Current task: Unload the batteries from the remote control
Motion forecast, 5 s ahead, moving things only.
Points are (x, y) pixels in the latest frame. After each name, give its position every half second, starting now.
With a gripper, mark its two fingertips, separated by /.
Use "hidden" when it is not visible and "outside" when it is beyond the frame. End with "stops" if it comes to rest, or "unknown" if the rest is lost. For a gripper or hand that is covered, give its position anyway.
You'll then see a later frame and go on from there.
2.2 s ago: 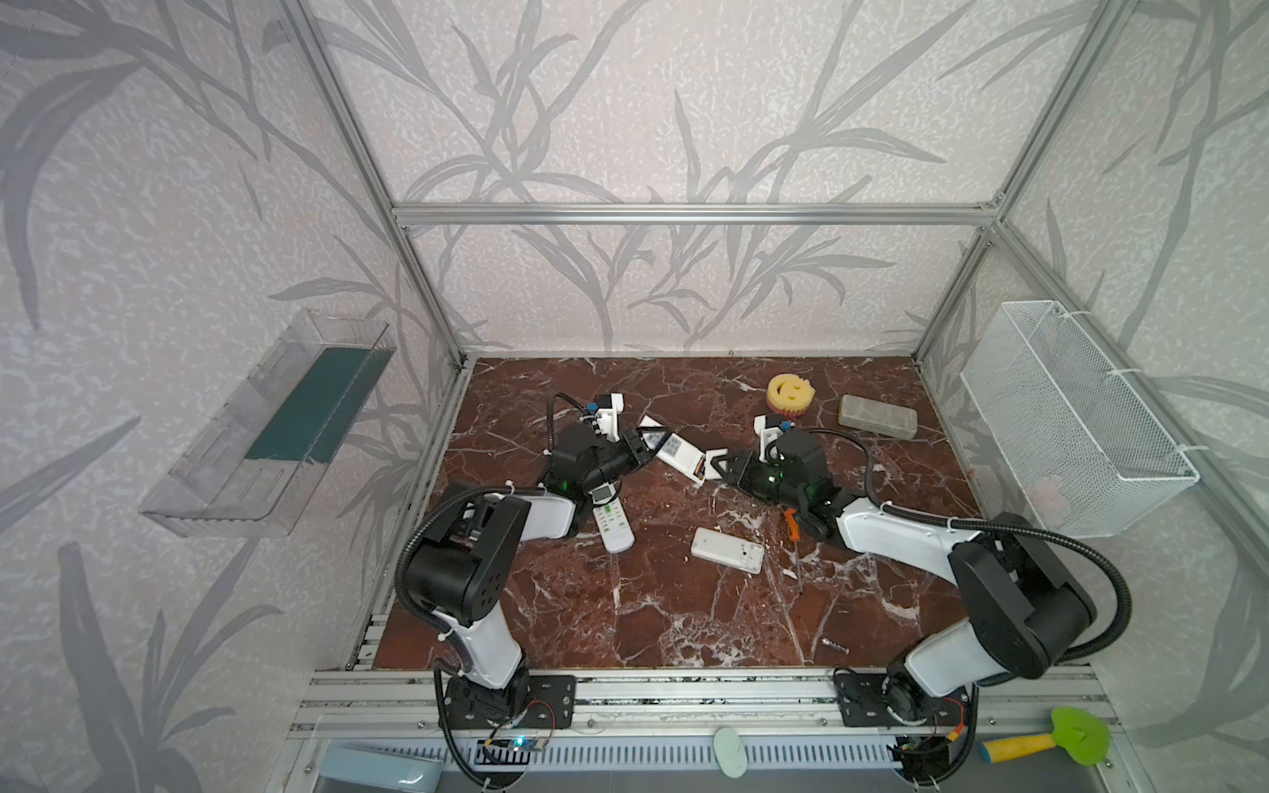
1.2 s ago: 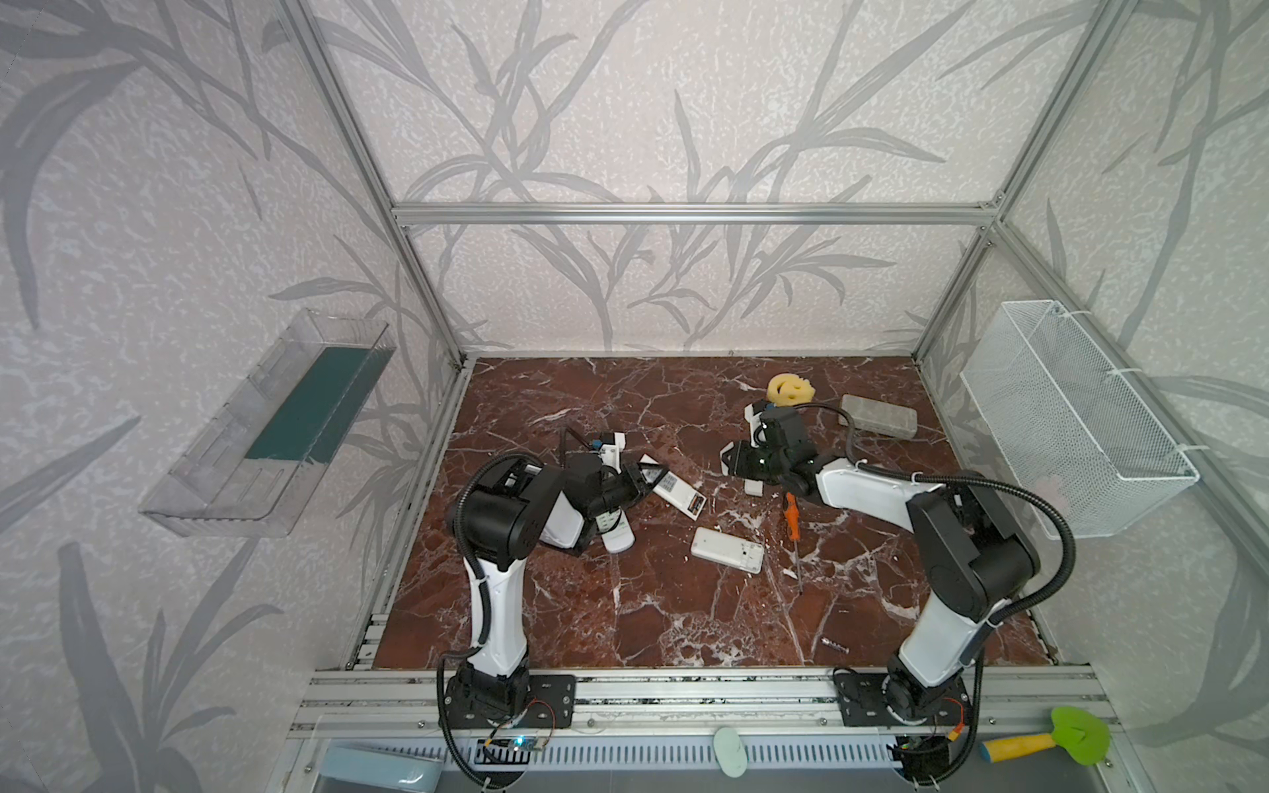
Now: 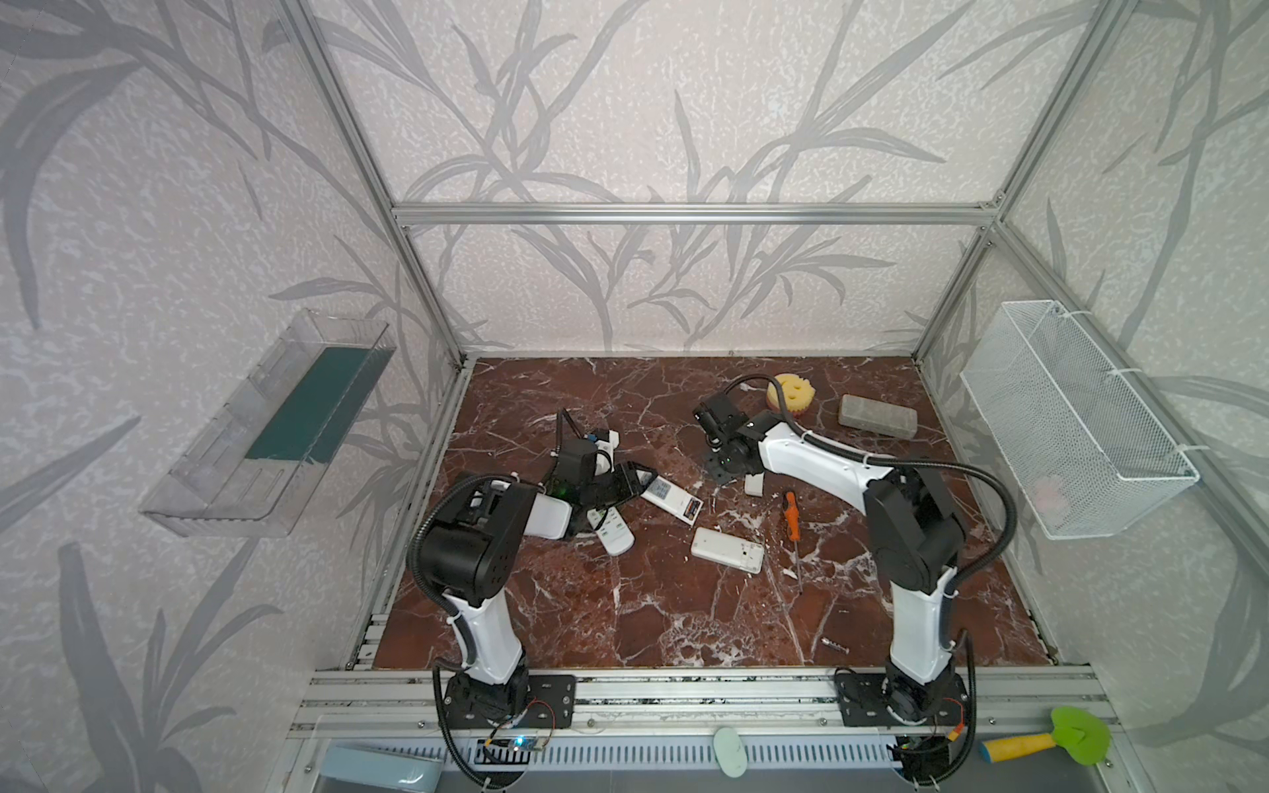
orange-handled screwdriver: (793, 533) (793, 533) (797, 522) (800, 512) (785, 498) (781, 498) (764, 487) (752, 484) (742, 483) (711, 468) (696, 476)
robot's left gripper: (646, 479)/(657, 473) (637, 461)/(652, 456) (635, 459)/(650, 454) (686, 472)/(705, 482) (757, 510)/(779, 532) (772, 519)/(785, 532) (754, 513)/(754, 513) (741, 517)/(741, 517) (707, 493)/(728, 515) (656, 504)/(676, 503) (662, 510)/(677, 503)
robot's right gripper: (717, 467)/(736, 458) (788, 499)/(812, 500) (775, 505)/(793, 508) (788, 478)/(800, 480) (785, 455)/(796, 457) (784, 453)/(795, 455) (771, 456)/(790, 457) (748, 473)/(765, 475) (743, 466)/(753, 466) (693, 454)/(705, 448) (683, 453)/(694, 445)

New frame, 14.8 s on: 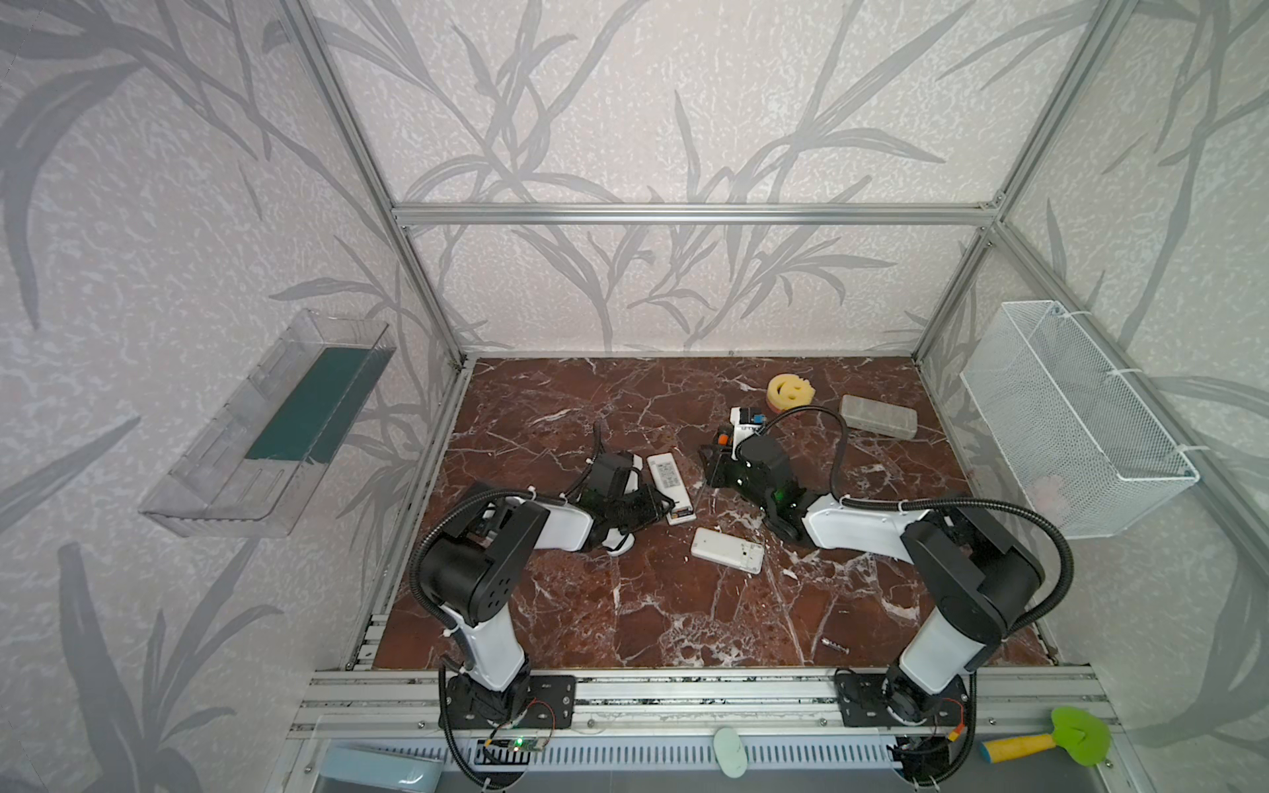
orange-handled screwdriver: (714, 472) (720, 468) (714, 470) (717, 469) (729, 468) (727, 468) (724, 465) (719, 464) (707, 465) (690, 469) (680, 472)
robot's right gripper: (698, 448)/(708, 449) (707, 447)/(715, 450) (699, 449)/(707, 452) (704, 451)/(713, 454) (716, 447)/(726, 449) (713, 448)/(723, 449) (709, 440)/(719, 442) (707, 443)/(717, 444) (695, 440)/(705, 440) (674, 449)/(685, 446) (671, 454)/(682, 449)

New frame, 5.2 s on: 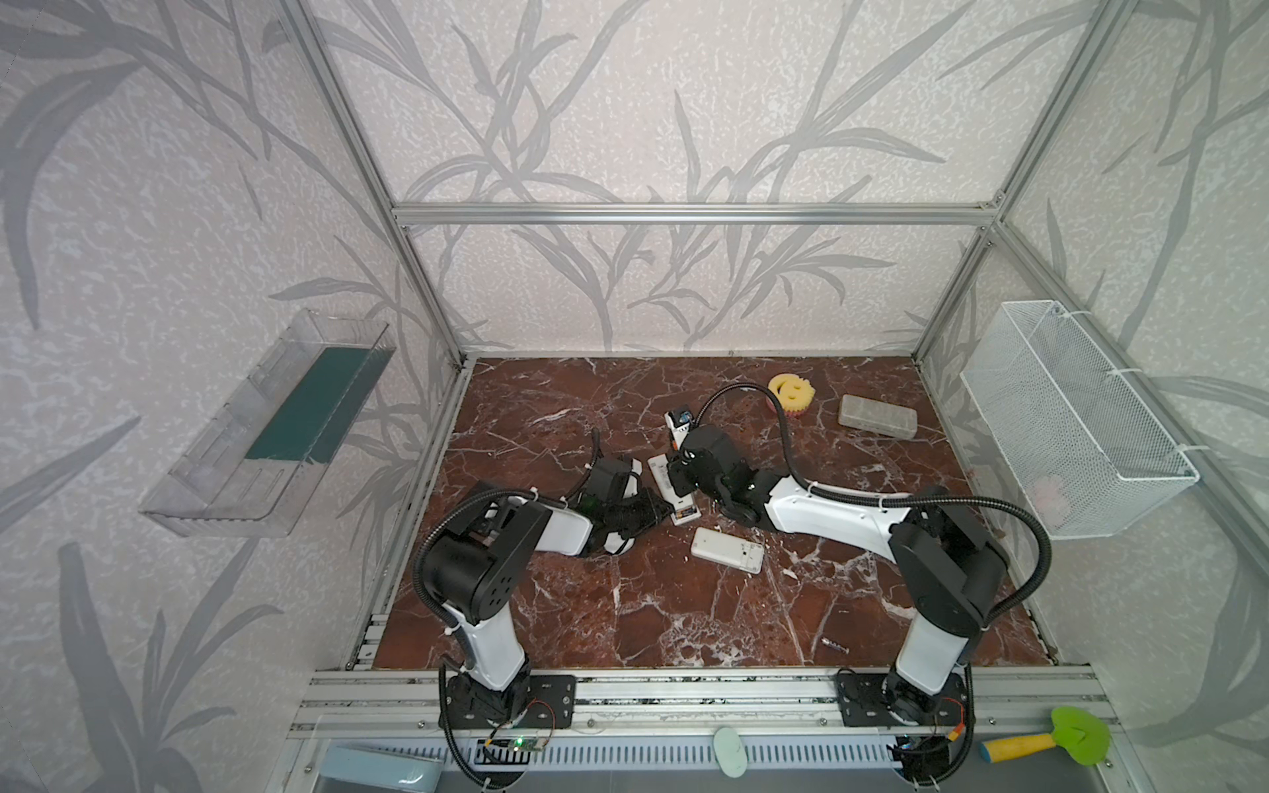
white remote with open battery compartment: (674, 488) (683, 493) (690, 499) stops
orange-handled screwdriver: (678, 472) (693, 473) (703, 475) (704, 478) (704, 479) (701, 481) (693, 474) (690, 470) (689, 469) (681, 464) (684, 475)
robot's left gripper: (669, 512)/(674, 509) (670, 512)/(674, 509) (668, 516)/(672, 513) (668, 523)/(673, 520) (672, 529)/(676, 526) (679, 523)/(683, 520) (668, 533)/(674, 529) (663, 539)/(667, 537) (672, 538)/(676, 537) (678, 536)/(683, 534) (674, 527)/(681, 524)

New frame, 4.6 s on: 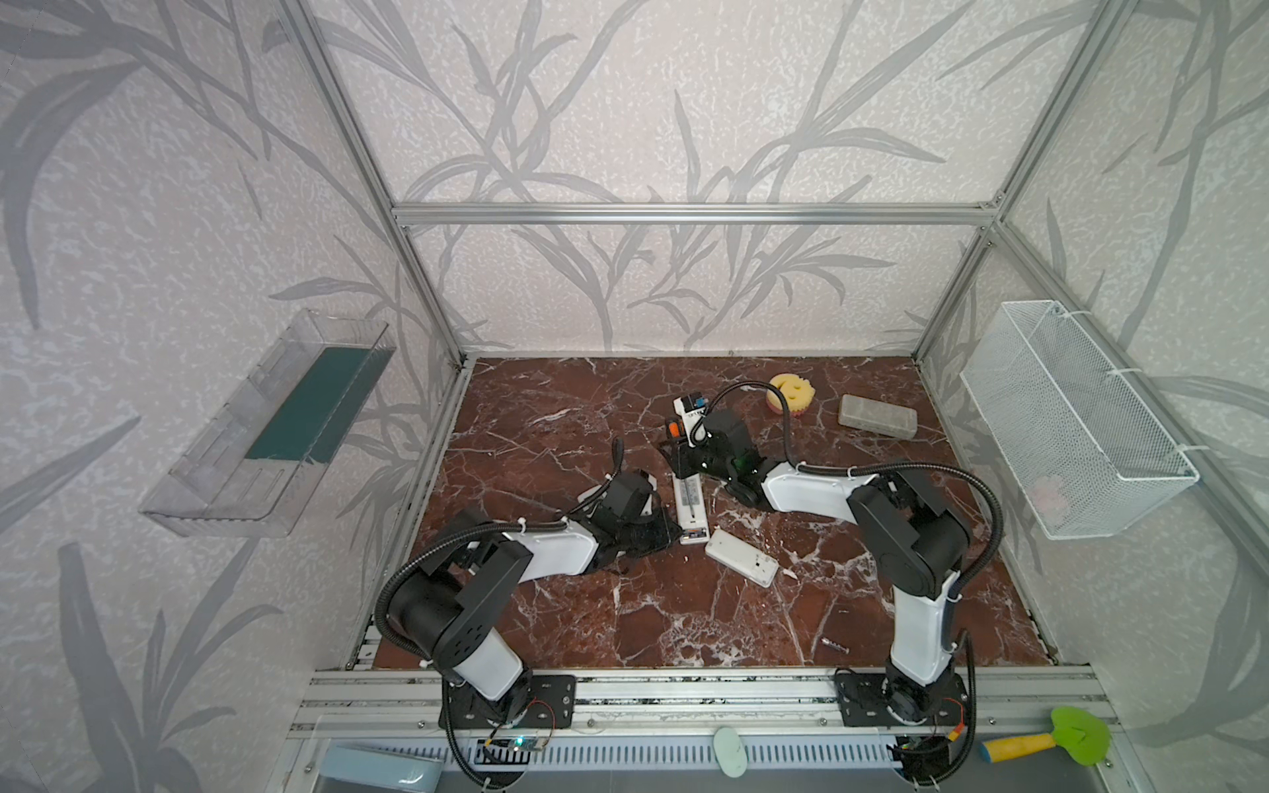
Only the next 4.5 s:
orange-handled screwdriver: (682, 464) (685, 478) (688, 487) (692, 490) (692, 495) (692, 499) (696, 497) (692, 490) stops
robot's right gripper: (659, 445)/(669, 442) (660, 468)/(670, 462) (660, 464)/(671, 458) (665, 472)/(674, 465) (668, 482)/(673, 473) (661, 503)/(662, 491) (676, 496)/(677, 486) (671, 484)/(672, 476) (671, 473)/(673, 467) (656, 503)/(658, 493)

